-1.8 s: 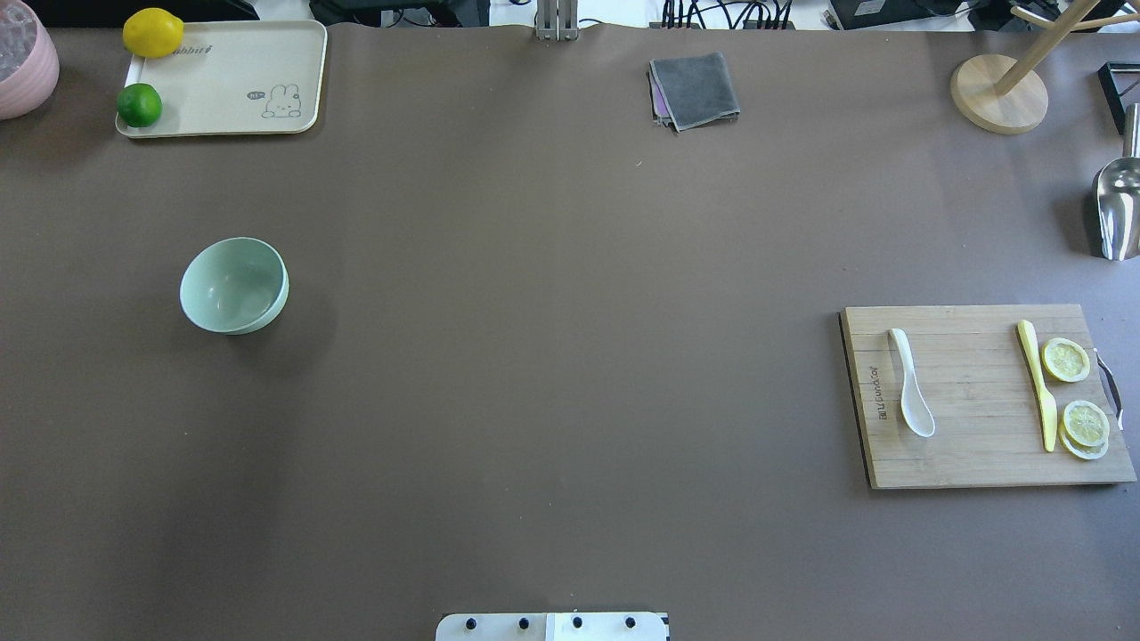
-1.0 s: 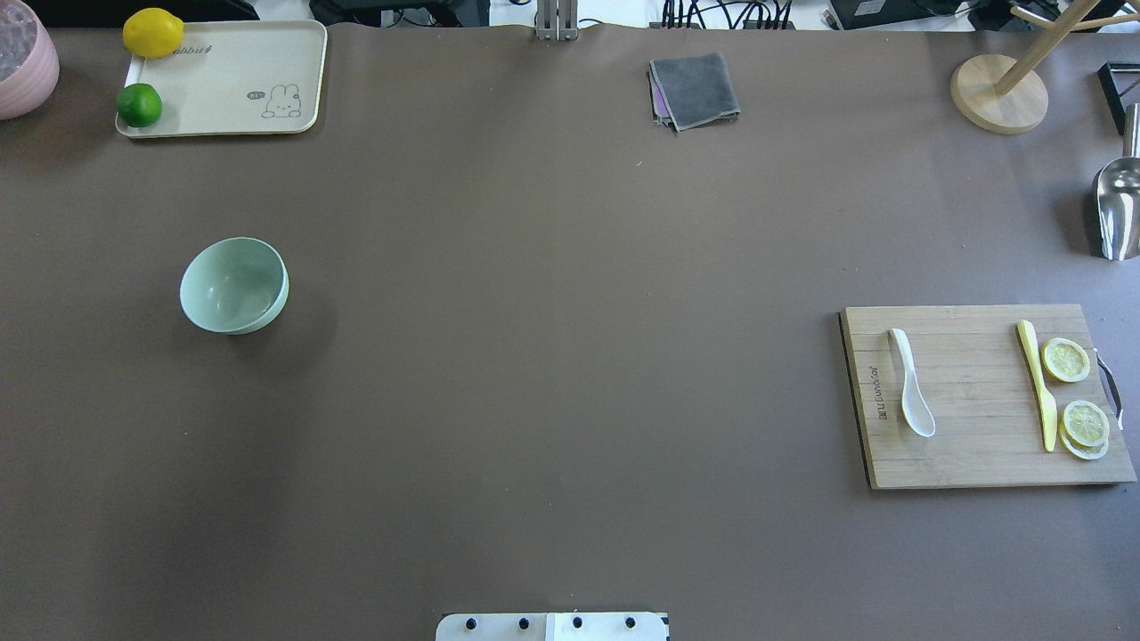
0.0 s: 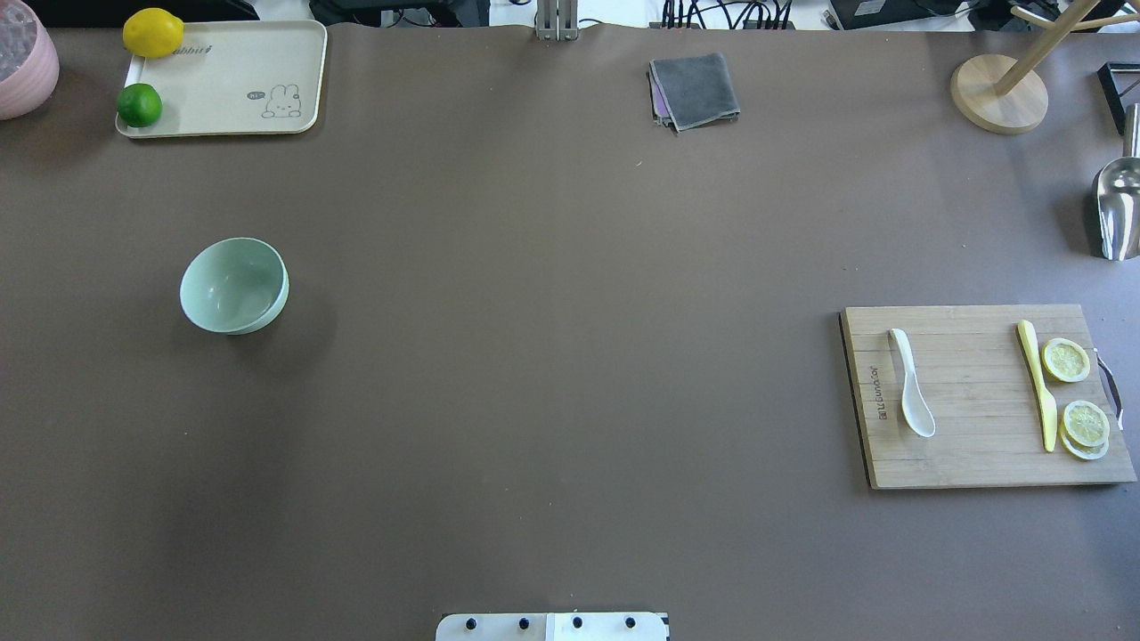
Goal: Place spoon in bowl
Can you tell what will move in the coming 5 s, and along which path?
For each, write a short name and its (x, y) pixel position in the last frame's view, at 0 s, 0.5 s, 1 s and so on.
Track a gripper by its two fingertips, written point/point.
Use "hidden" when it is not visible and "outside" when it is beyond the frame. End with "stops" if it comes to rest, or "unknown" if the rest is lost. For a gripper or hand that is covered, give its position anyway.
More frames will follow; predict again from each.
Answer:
mint green bowl: (233, 285) (233, 285) (233, 285) (233, 285) (233, 285) (240, 283) (249, 280) (279, 272) (433, 269) (489, 300) (525, 322)
robot's left gripper: outside outside outside (61, 238)/(122, 250) (145, 248)/(193, 257) (183, 259)/(209, 265) (204, 269)/(209, 270) (237, 258)/(240, 259) (374, 262)/(377, 262) (461, 304)/(464, 304) (472, 315)/(488, 317)
robot's right gripper: outside outside (1074, 277)/(1138, 273) (989, 294)/(1053, 294) (973, 288)/(1037, 288) stops

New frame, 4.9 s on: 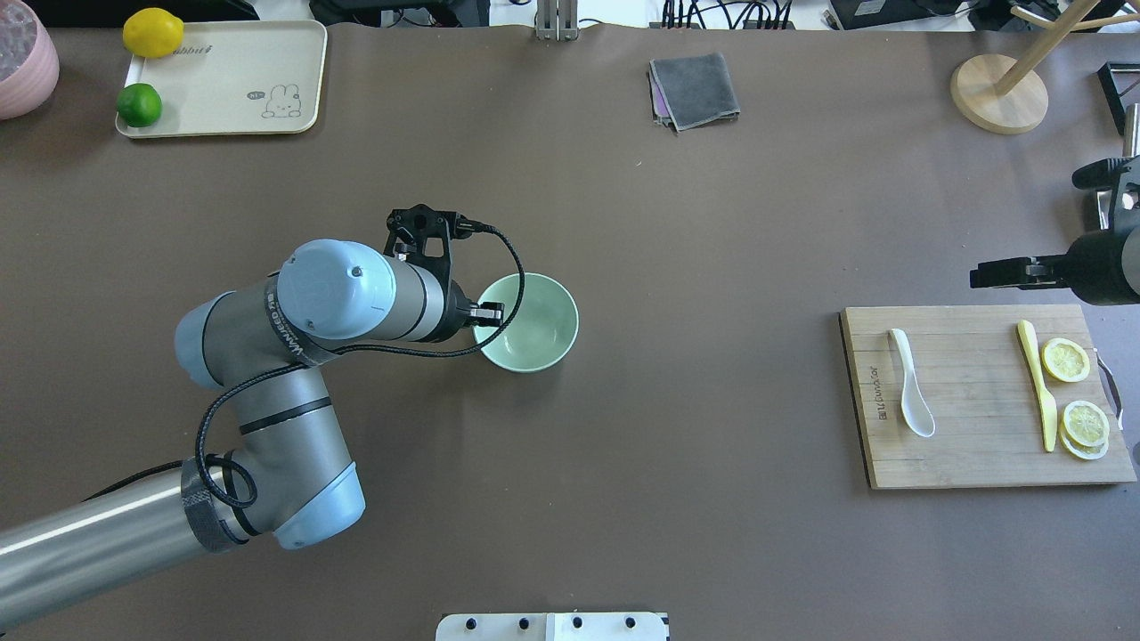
white ceramic spoon: (912, 386) (912, 386) (912, 386) (912, 386) (912, 386) (912, 386) (915, 386) (903, 379) (827, 356) (664, 330) (550, 309)
robot's left gripper: (473, 315)/(481, 316) (424, 298)/(473, 302) (197, 235)/(262, 252) (53, 216)/(116, 240) (48, 216)/(112, 240) (51, 215)/(115, 239) stops
robot's right gripper: (967, 283)/(1031, 283) (966, 285)/(1029, 286) (957, 312)/(1020, 316) (913, 356)/(976, 359) (896, 375)/(950, 374) (882, 375)/(933, 373) (887, 373)/(921, 372) (892, 369)/(897, 368) (818, 339)/(822, 340) (671, 317)/(675, 318) (555, 283)/(560, 285)

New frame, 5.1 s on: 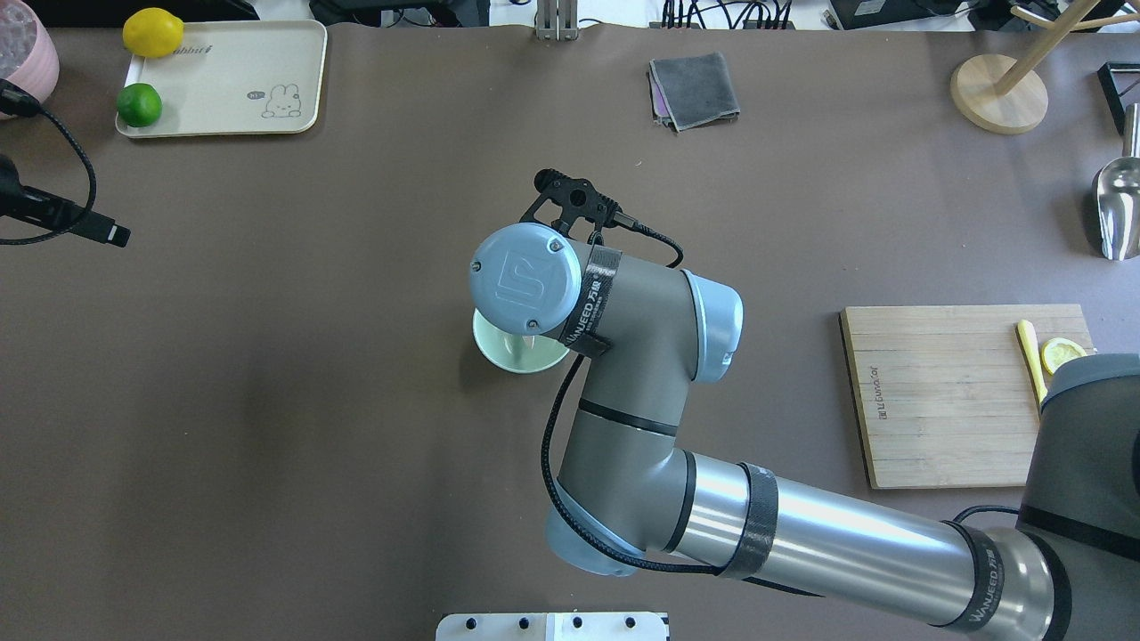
robot's left gripper: (60, 216)/(122, 237) (60, 216)/(122, 238) (60, 217)/(122, 238) outside/(36, 208) outside outside outside outside outside stops
robot's right gripper: (546, 281)/(551, 283) (531, 269)/(556, 280) (524, 251)/(594, 276) (640, 212)/(714, 226) (802, 169)/(876, 169) (1046, 190)/(1113, 181) outside outside outside outside outside

